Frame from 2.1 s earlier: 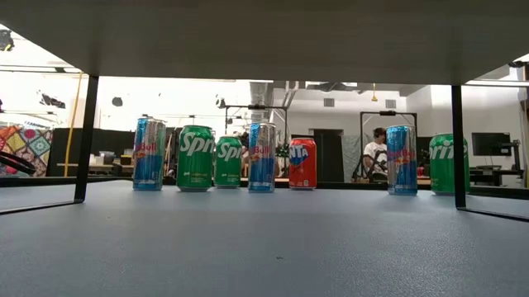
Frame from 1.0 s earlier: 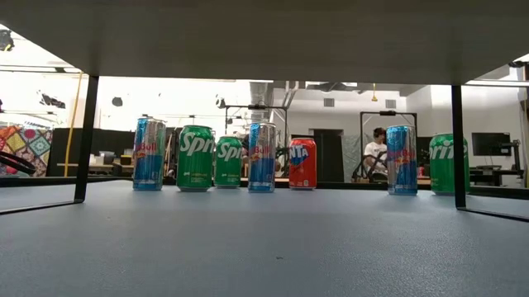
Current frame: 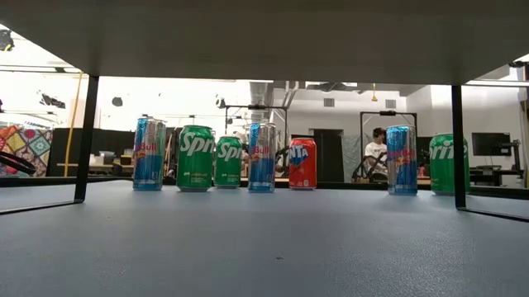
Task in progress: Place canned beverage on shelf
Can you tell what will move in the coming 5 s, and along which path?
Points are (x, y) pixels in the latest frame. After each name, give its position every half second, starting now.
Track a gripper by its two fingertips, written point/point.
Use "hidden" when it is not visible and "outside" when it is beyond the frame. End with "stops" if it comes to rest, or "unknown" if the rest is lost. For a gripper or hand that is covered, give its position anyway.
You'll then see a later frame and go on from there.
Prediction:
orange Fanta can: (303, 164) (303, 164) (303, 164) (302, 164) (301, 164) (300, 164) (300, 164) (300, 164) (303, 157) (304, 137) (301, 82)
black robot gripper: outside (298, 110)/(317, 111) (290, 134)/(312, 136) (288, 137)/(310, 138) (291, 123)/(310, 125) (292, 116)/(312, 117) (291, 145)/(313, 148) (292, 148)/(312, 150) (295, 139)/(315, 141) (298, 119)/(316, 121) (298, 64)/(314, 67)

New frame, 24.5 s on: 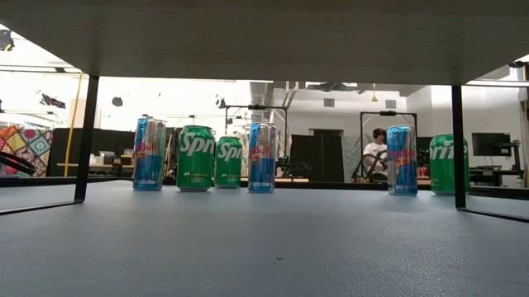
blue and silver Red Bull can: (402, 161) (402, 161) (402, 161) (402, 161) (402, 161) (402, 161) (402, 161) (401, 160) (400, 151) (364, 82) hidden
black robot gripper: outside outside outside outside (377, 90)/(393, 96) (384, 110)/(401, 112) (389, 129)/(407, 129) (393, 144)/(408, 143) (395, 135)/(408, 134) (361, 66)/(375, 68) outside

